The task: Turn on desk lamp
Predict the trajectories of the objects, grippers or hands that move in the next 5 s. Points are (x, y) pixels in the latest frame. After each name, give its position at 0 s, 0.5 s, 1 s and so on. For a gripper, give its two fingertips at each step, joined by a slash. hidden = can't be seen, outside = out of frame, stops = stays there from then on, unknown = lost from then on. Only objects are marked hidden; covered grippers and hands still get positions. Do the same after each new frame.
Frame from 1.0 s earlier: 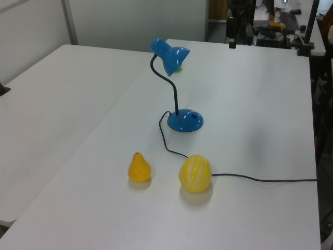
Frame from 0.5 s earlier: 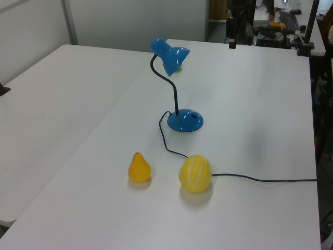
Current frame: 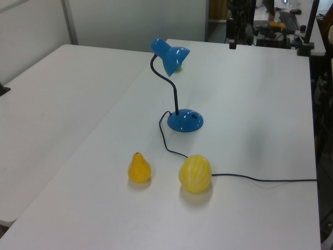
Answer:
gripper: (241, 38)/(233, 48) (238, 45)/(236, 48) (238, 49)/(238, 49) (234, 74)/(234, 74) (226, 97)/(226, 97) (209, 110)/(209, 110) (199, 109)/(199, 109) (195, 109)/(195, 109) (194, 112)/(194, 112) stops

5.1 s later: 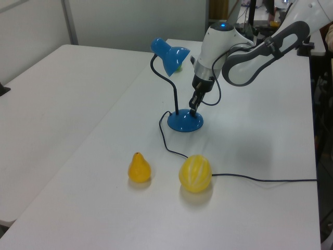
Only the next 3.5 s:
gripper: (192, 113)/(192, 113) (192, 113)/(192, 113) (192, 113)/(191, 114) (191, 114)/(191, 114) (196, 113)/(196, 113) (217, 98)/(217, 98) (232, 67)/(232, 67) (235, 52)/(235, 52)

